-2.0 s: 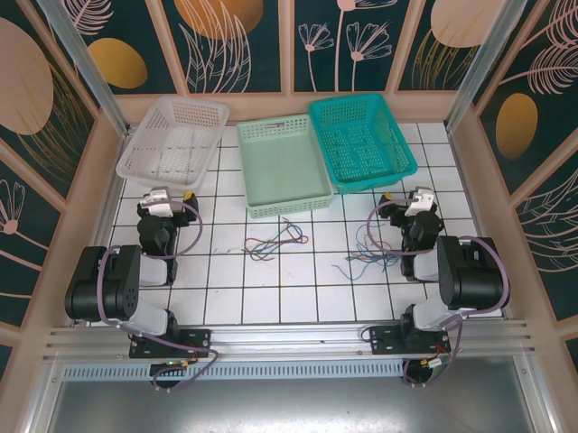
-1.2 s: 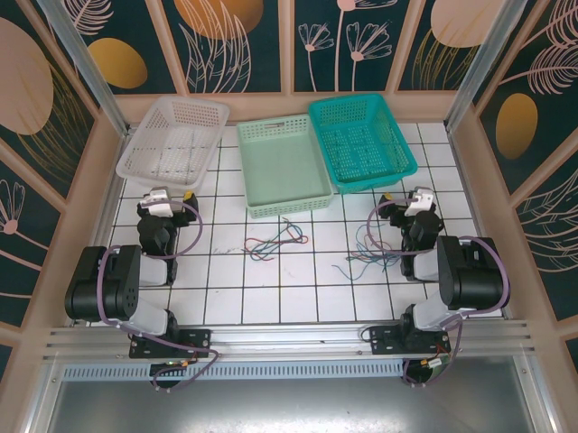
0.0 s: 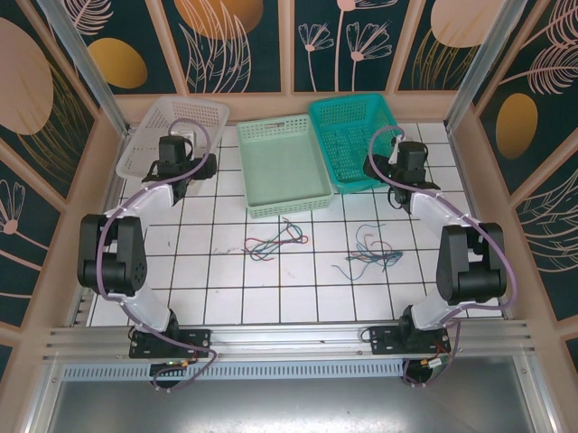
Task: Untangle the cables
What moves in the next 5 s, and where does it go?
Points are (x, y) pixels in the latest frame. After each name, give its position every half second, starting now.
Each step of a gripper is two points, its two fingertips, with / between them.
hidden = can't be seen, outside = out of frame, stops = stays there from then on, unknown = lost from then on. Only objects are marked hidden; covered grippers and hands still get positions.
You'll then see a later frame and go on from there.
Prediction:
white plastic basket: (173, 145) (174, 146) (188, 150) (192, 154) stops
red cable: (275, 243) (275, 243) (275, 243) (275, 243) (275, 243) (275, 243) (275, 243) (280, 241) (286, 238) (286, 234) (286, 233)
blue cable: (275, 242) (275, 242) (275, 242) (275, 242) (275, 242) (275, 242) (275, 242) (280, 241) (287, 238) (288, 234) (288, 233)
green cable: (279, 241) (279, 241) (279, 241) (279, 241) (279, 241) (279, 241) (279, 241) (284, 239) (291, 236) stops
robot's left gripper: (182, 160)/(209, 159) (202, 171)/(212, 170) (224, 173)/(231, 173) (221, 176)/(234, 173) (236, 199)/(252, 199) (243, 232)/(253, 233) (242, 241)/(252, 242) (250, 241)/(251, 241) (261, 240)/(261, 240) (266, 228)/(267, 228) (269, 227)/(269, 227)
robot's right gripper: (370, 160)/(389, 165) (373, 162)/(392, 168) (380, 159)/(399, 166) (377, 159)/(397, 165) (357, 173)/(376, 176) (355, 172)/(374, 175) (357, 172)/(377, 175) (357, 172)/(377, 175) (335, 191)/(351, 191) (302, 227)/(318, 224) (288, 231)/(303, 226)

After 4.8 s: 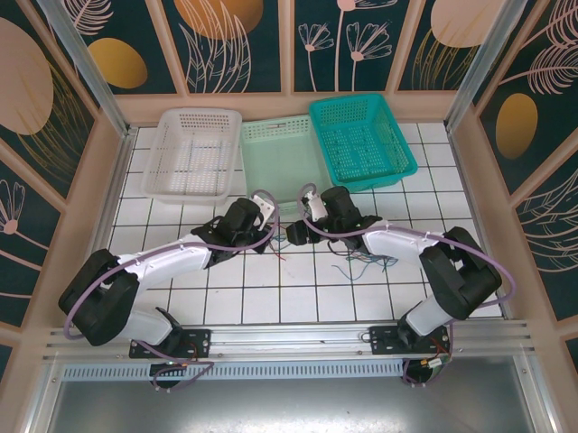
red cable: (285, 234) (286, 232) (286, 230) (281, 228) (276, 227) (273, 226) (277, 226) (282, 230) (288, 235) (294, 237) (297, 237)
blue cable: (288, 234) (289, 232) (289, 232) (286, 233) (286, 235) (288, 236) (289, 231) (293, 232) (299, 237) (311, 247) (318, 251)
green cable: (292, 232) (293, 231) (292, 231) (290, 233) (289, 235) (290, 236) (293, 230) (296, 231) (303, 236) (314, 246) (320, 250)
robot's left gripper: (269, 228)/(269, 228) (271, 224)/(271, 225) (274, 223)/(275, 223) (265, 222)/(265, 222) (253, 222)/(253, 222) (245, 216)/(245, 216) (248, 221)/(248, 221) (259, 231)/(260, 231) (270, 227)/(271, 228) (268, 224)/(272, 229) (234, 210)/(264, 215)
robot's right gripper: (288, 232)/(302, 227) (289, 230)/(304, 224) (284, 226)/(301, 220) (295, 232)/(312, 227) (295, 233)/(313, 229) (294, 230)/(313, 226) (296, 228)/(318, 224) (296, 234)/(322, 224) (280, 230)/(301, 213) (284, 230)/(286, 228) (289, 219)/(290, 219)

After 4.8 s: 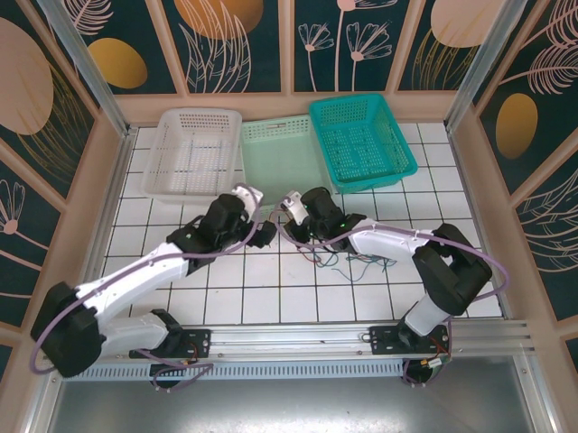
red cable: (297, 239) (297, 234) (298, 228) (299, 226) (300, 230) (301, 231) (298, 230) (294, 234) (292, 229) (293, 221) (291, 223)
blue cable: (318, 253) (317, 248) (316, 244) (316, 243) (317, 246) (317, 247) (317, 251) (317, 255) (314, 251) (309, 247) (302, 248)
green cable: (321, 252) (319, 248) (318, 245) (318, 243) (319, 246) (319, 247) (319, 250) (319, 254) (316, 251) (310, 248) (304, 249)
robot's left gripper: (243, 207)/(272, 222) (245, 213)/(264, 204) (270, 216)/(272, 197) (282, 213)/(281, 195) (281, 208)/(279, 193) (287, 202)/(284, 190) (277, 196)/(277, 192) (263, 181)/(263, 181) (258, 191)/(269, 182) (273, 204)/(280, 189) (273, 198)/(277, 184)
robot's right gripper: (287, 225)/(288, 225) (289, 213)/(289, 213) (293, 208)/(294, 208) (291, 206)/(291, 206) (293, 213)/(293, 212) (290, 212)/(291, 212) (291, 219)/(292, 219) (286, 229)/(286, 229) (288, 219)/(288, 219) (292, 208)/(292, 208) (287, 216)/(287, 215)

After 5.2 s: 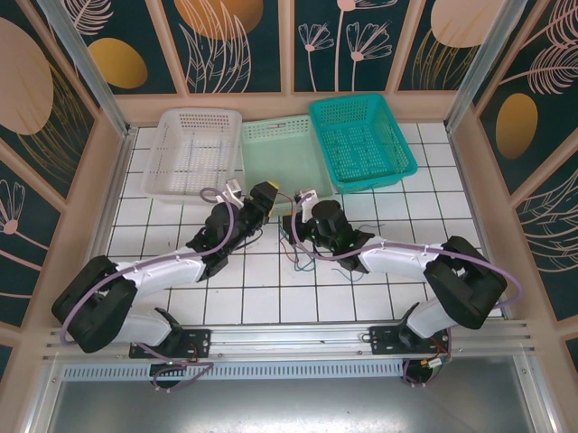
red cable: (290, 226) (285, 230) (283, 233) (275, 236) (287, 222) (296, 212) (299, 208) (304, 199) (302, 204) (304, 200) (311, 202)
blue cable: (299, 249) (294, 253) (294, 258) (290, 262) (297, 253) (302, 247) (303, 244) (303, 235) (303, 237) (302, 228) (302, 227)
green cable: (302, 250) (297, 254) (296, 258) (292, 262) (299, 255) (305, 249) (307, 245) (308, 237) (308, 240) (308, 233) (306, 231)
robot's left gripper: (274, 196)/(277, 185) (263, 187)/(264, 185) (268, 178)/(269, 178) (267, 181)/(269, 181) (236, 162)/(267, 164) (247, 190)/(271, 195) (278, 217)/(288, 220) (281, 227)/(291, 228) (289, 227)/(294, 226) (289, 231)/(294, 230) (290, 227)/(290, 227)
robot's right gripper: (283, 217)/(284, 216) (278, 226)/(278, 226) (272, 231)/(273, 231) (259, 240)/(259, 240) (278, 234)/(278, 234) (285, 209)/(285, 209) (289, 208)/(289, 208) (296, 199)/(296, 199) (294, 201)/(294, 201) (295, 197)/(295, 197) (307, 197)/(307, 197)

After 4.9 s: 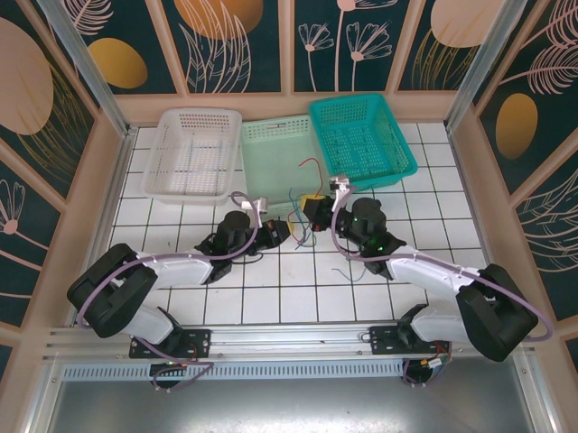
red cable: (308, 200) (322, 208) (321, 205) (320, 202) (315, 198) (309, 198) (307, 201) (307, 201) (310, 202) (334, 198) (364, 193)
blue cable: (302, 222) (302, 246) (303, 249) (304, 252) (303, 250) (307, 253) stops
green cable: (306, 228) (305, 244) (304, 244) (303, 244) (300, 242) (300, 249) (302, 250) (304, 248) (302, 244) (297, 239) (295, 236)
robot's left gripper: (292, 226)/(292, 226) (281, 232)/(281, 232) (270, 232)/(270, 232) (262, 233)/(264, 231) (250, 228)/(263, 222) (275, 230)/(285, 233) (288, 232)/(298, 242) (293, 244)/(298, 251) (295, 246)/(296, 246) (286, 243)/(287, 243) (280, 244)/(281, 244)
robot's right gripper: (303, 198)/(303, 198) (323, 198)/(323, 198) (328, 201)/(329, 201) (325, 205)/(325, 205) (314, 190)/(315, 190) (304, 193)/(305, 193) (301, 196)/(301, 196) (301, 196)/(302, 196) (303, 197)/(303, 196) (337, 190)/(337, 190) (367, 184)/(367, 184)

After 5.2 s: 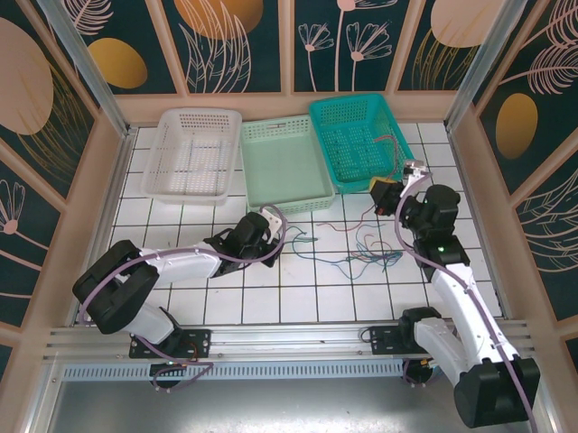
red cable: (374, 191) (409, 163) (399, 118) (370, 133) (366, 134) (364, 140) (364, 146) stops
robot's right gripper: (373, 179)/(373, 179) (415, 146)/(415, 146) (398, 95)/(398, 96) (373, 131)/(373, 131) (360, 129)/(372, 132) (365, 136)/(365, 136) (362, 157)/(363, 157) (358, 158)/(372, 160) (353, 148)/(367, 148) (319, 215)/(333, 207) (308, 230)/(320, 221)

